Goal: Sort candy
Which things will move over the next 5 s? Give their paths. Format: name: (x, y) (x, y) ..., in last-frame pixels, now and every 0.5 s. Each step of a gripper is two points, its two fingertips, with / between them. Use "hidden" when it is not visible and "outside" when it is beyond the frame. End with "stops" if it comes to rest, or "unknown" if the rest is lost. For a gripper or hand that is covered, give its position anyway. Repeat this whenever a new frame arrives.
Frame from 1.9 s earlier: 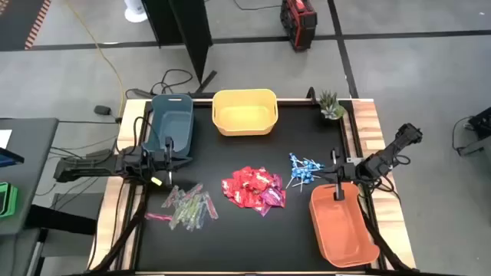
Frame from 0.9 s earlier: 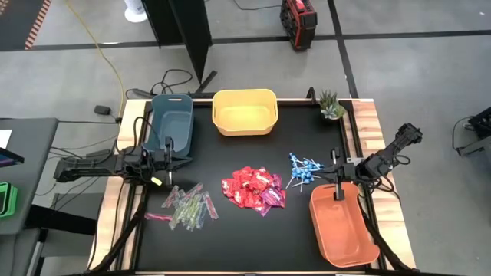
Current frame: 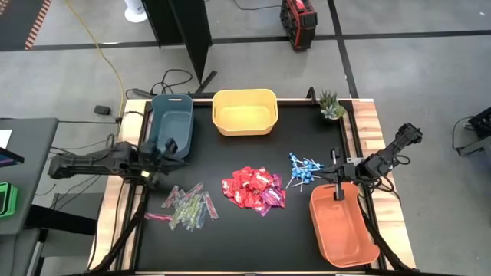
robot's left gripper: (189, 165)/(188, 166) (198, 185)/(197, 194) (191, 190)/(193, 200) (190, 189)/(193, 198) (192, 188)/(194, 192) (191, 186)/(194, 192) (193, 190)/(193, 190) (199, 183)/(199, 183) (188, 151)/(188, 151) (199, 140)/(199, 140) (211, 149)/(211, 149)

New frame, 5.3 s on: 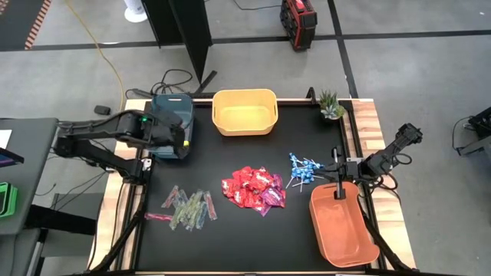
small red candy packet: (229, 186) (229, 186) (229, 186) (229, 186) (229, 186) hidden hidden (234, 176) (234, 149) (233, 121) (235, 122)
robot's left gripper: (178, 132)/(178, 132) (163, 127)/(169, 131) (178, 135)/(187, 143) (197, 166)/(202, 178) (220, 179)/(222, 191) (225, 183)/(224, 194) (223, 184)/(223, 186) (227, 173)/(227, 174) (226, 181)/(225, 183) (232, 113)/(233, 114) (233, 108)/(234, 110)
robot's right gripper: (314, 172)/(314, 172) (314, 171)/(314, 171) (315, 170)/(315, 170) (314, 167)/(314, 167) (314, 166)/(314, 166) (314, 166)/(314, 166) (314, 166)/(314, 166) (313, 166)/(313, 166) (313, 167)/(313, 167) (314, 166)/(314, 166) (314, 161)/(314, 160)

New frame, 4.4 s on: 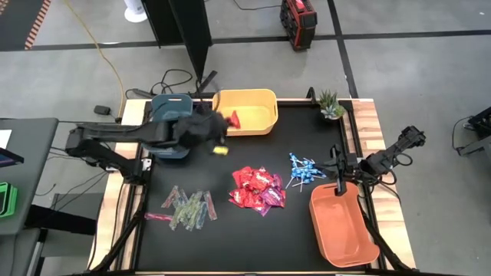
small red candy packet: (233, 120) (235, 122) (236, 124) (247, 125) stops
robot's left gripper: (233, 118)/(233, 119) (234, 108)/(234, 109) (225, 103)/(234, 112) (234, 104)/(241, 115) (237, 114)/(241, 128) (223, 129)/(225, 143) (216, 144)/(216, 158) (216, 148)/(215, 163) stops
robot's right gripper: (313, 166)/(313, 166) (314, 163)/(314, 163) (313, 155)/(314, 147) (307, 152)/(312, 139) (291, 150)/(298, 140) (289, 154)/(295, 148) (288, 155)/(294, 149) (289, 162)/(295, 157) (290, 164)/(296, 159) (292, 161)/(293, 160) (292, 156)/(292, 156)

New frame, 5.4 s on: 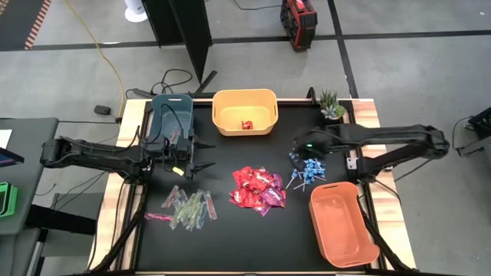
blue lollipop: (300, 169) (325, 183) hidden hidden hidden (330, 211) stops
robot's left gripper: (216, 147)/(215, 163) (216, 148)/(216, 162) (216, 148)/(216, 161) (216, 154)/(216, 167) (214, 148)/(217, 162) (213, 169)/(211, 185) (212, 188)/(208, 200) (214, 208)/(207, 217) (219, 205)/(214, 213) (218, 207)/(217, 207) (218, 201)/(218, 201)
robot's right gripper: (293, 152)/(293, 152) (321, 181)/(321, 181) (330, 201)/(330, 201) (332, 210)/(334, 208) (327, 207)/(336, 200) (293, 177)/(297, 169) (277, 171)/(280, 163) stops

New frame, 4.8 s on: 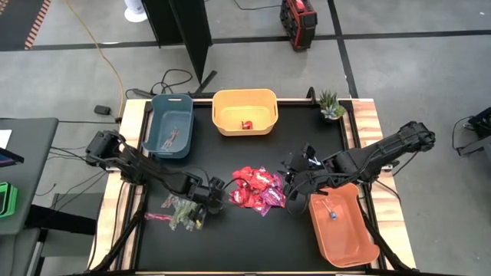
pink candy stick in clear wrapper: hidden hidden (203, 193) hidden hidden hidden hidden (181, 129) (182, 130) (183, 132) hidden
red candy packet: (242, 176) (242, 176) (242, 176) (242, 176) (242, 176) (242, 176) (242, 176) (242, 176) (242, 176) (242, 176) (241, 160)
robot's left gripper: (217, 204)/(217, 205) (217, 199)/(217, 199) (205, 199)/(205, 199) (200, 199)/(200, 199) (198, 186)/(198, 186) (190, 138)/(190, 138) (176, 115)/(176, 115) (186, 124)/(193, 136) (218, 160)/(217, 172) (235, 169)/(234, 178) (239, 172)/(238, 180)
robot's right gripper: (278, 172)/(281, 164) (278, 173)/(281, 165) (278, 176)/(282, 167) (279, 176)/(282, 167) (279, 176)/(282, 167) (278, 176)/(282, 167) (278, 176)/(281, 167) (276, 178)/(279, 170) (260, 183)/(262, 174) stops

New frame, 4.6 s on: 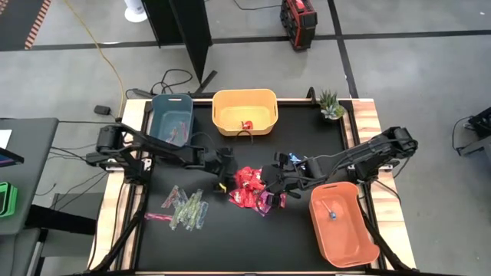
red candy packet: (242, 176) (241, 156) (239, 137) (237, 118) (236, 110) (235, 107) (237, 121) stops
robot's left gripper: (237, 170)/(236, 180) (239, 172)/(238, 177) (236, 157)/(236, 157) (229, 119)/(229, 119) (228, 108)/(228, 108) (227, 107)/(229, 109) (229, 106)/(235, 118) (216, 129)/(220, 143) (212, 155)/(213, 169) (212, 166)/(211, 180) (212, 167)/(211, 181)
robot's right gripper: (260, 184)/(262, 175) (260, 183)/(262, 175) (260, 183)/(262, 175) (259, 183)/(260, 174) (258, 188)/(259, 179) (256, 190)/(257, 181) (271, 191)/(273, 182) (286, 165)/(291, 157) (290, 156)/(295, 148) (291, 161)/(296, 153) (292, 159)/(294, 155)

